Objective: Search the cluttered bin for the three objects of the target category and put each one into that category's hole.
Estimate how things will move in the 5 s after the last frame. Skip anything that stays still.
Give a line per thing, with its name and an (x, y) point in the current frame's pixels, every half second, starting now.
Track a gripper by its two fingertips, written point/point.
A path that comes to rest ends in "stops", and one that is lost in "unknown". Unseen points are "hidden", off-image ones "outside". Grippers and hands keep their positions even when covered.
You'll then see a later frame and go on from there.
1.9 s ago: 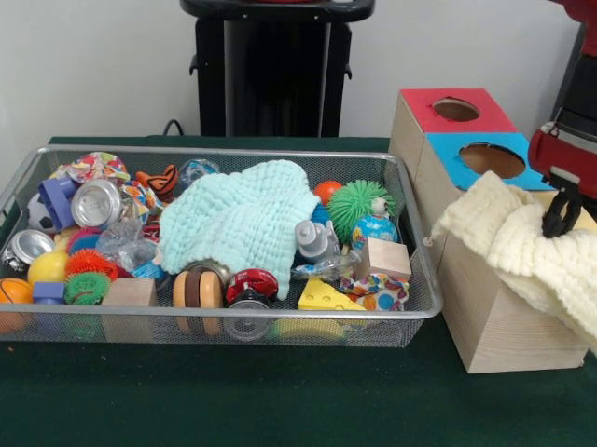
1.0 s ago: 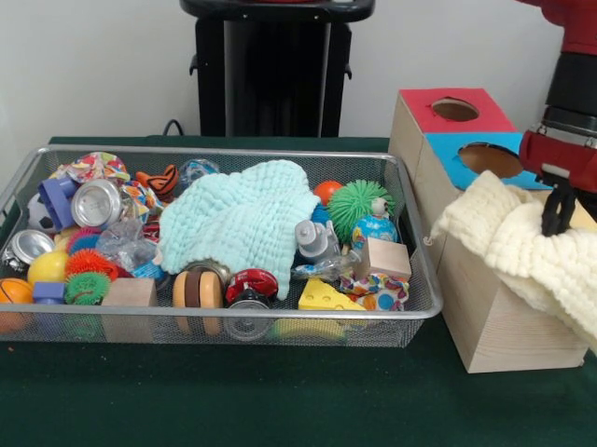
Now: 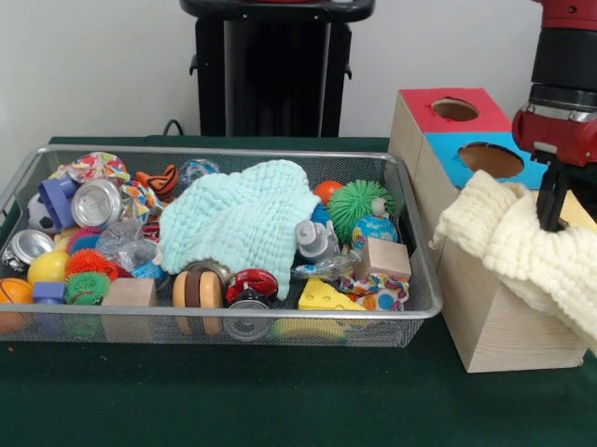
gripper: (540, 220)/(540, 220) (538, 227)/(538, 227) (536, 246)/(536, 246) (534, 259)/(534, 259) (548, 258)/(548, 258) (550, 256)/(550, 256) (548, 231)/(548, 231) (552, 204)/(552, 204) (555, 199)/(555, 199) (550, 196)/(550, 196) (547, 195)/(547, 195)

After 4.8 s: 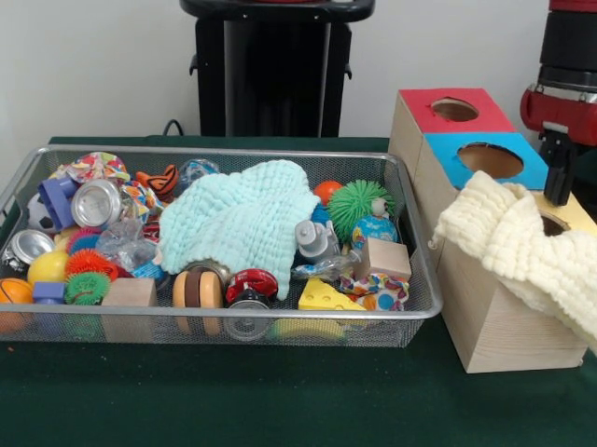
gripper: (550, 197)/(550, 197) (532, 185)/(532, 185) (511, 156)/(511, 156) (542, 152)/(542, 152) (549, 173)/(549, 173) (491, 193)/(491, 193) (499, 193)/(499, 193) (520, 215)/(520, 215) (512, 238)/(512, 238) (526, 261)/(526, 261) (545, 254)/(545, 254)

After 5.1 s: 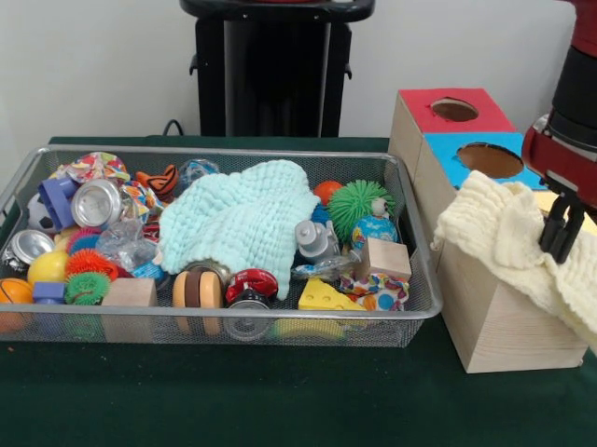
pale yellow cloth: (531, 249) (530, 248) (530, 247) (530, 243) (530, 241) (530, 240) (530, 238) (531, 237) (533, 233) stops
gripper: (545, 250)/(545, 250) (531, 243)/(531, 243) (527, 239)/(527, 239) (531, 234)/(531, 234) (538, 233)/(538, 233) (535, 249)/(535, 249) (528, 268)/(528, 268) (540, 274)/(540, 274) (544, 260)/(544, 260) (536, 246)/(536, 246) (536, 233)/(536, 233)

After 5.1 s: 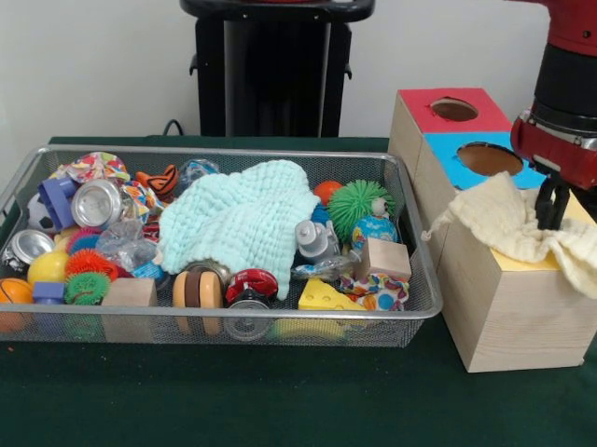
gripper: (537, 229)/(537, 229) (549, 175)/(549, 175) (563, 157)/(563, 157) (558, 172)/(558, 172) (518, 199)/(518, 199) (492, 211)/(492, 211) (518, 212)/(518, 212) (528, 228)/(528, 228) (486, 244)/(486, 244) (465, 234)/(465, 234) (476, 222)/(476, 222)

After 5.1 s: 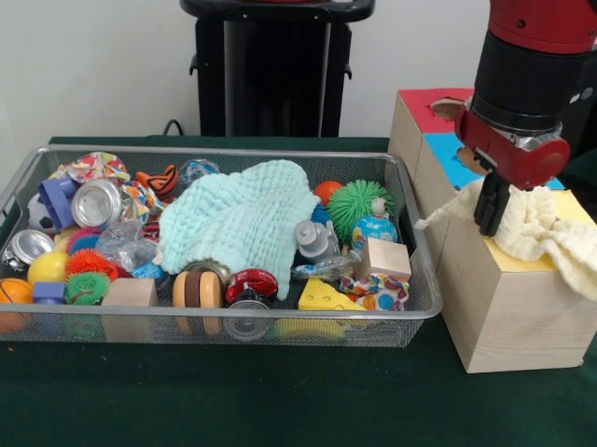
pale yellow cloth: (532, 227) (533, 227) (535, 227) (538, 227) (542, 228) (543, 228) (544, 228) (545, 227) (550, 225) (552, 227) (550, 230)
gripper: (479, 223)/(479, 223) (486, 227)/(486, 227) (493, 230)/(493, 230) (504, 233)/(504, 233) (520, 237)/(520, 237) (528, 240)/(528, 240) (530, 241)/(530, 241) (537, 240)/(537, 240) (551, 236)/(551, 236) (542, 245)/(542, 245) (538, 255)/(538, 255)

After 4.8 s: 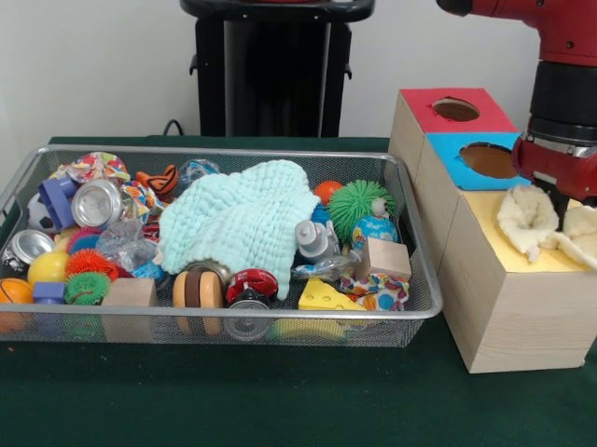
gripper: (541, 248)/(541, 248) (534, 265)/(534, 265) (537, 265)/(537, 265) (536, 263)/(536, 263) (537, 251)/(537, 251) (538, 250)/(538, 250) (536, 246)/(536, 246) (537, 225)/(537, 225) (556, 210)/(556, 210) outside outside

